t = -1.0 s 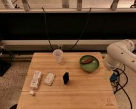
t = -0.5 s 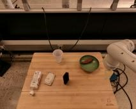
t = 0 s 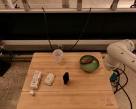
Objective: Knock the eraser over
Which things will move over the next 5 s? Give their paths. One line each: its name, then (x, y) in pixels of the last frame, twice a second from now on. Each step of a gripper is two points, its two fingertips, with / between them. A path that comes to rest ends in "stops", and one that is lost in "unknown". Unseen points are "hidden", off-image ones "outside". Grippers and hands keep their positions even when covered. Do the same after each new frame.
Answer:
robot's right gripper: (106, 79)/(102, 64) (104, 80)/(100, 65) (100, 82)/(96, 67) (94, 84)/(89, 69) (91, 85)/(86, 71) (90, 86)/(84, 72) (90, 87)/(84, 73) (88, 85)/(83, 75) (84, 82)/(82, 78) (78, 80)/(78, 79) (73, 80)/(72, 79)

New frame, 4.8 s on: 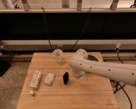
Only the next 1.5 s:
robot's right gripper: (75, 80)/(75, 79) (72, 80)/(71, 79) (68, 80)/(68, 79) (66, 80)/(66, 79)

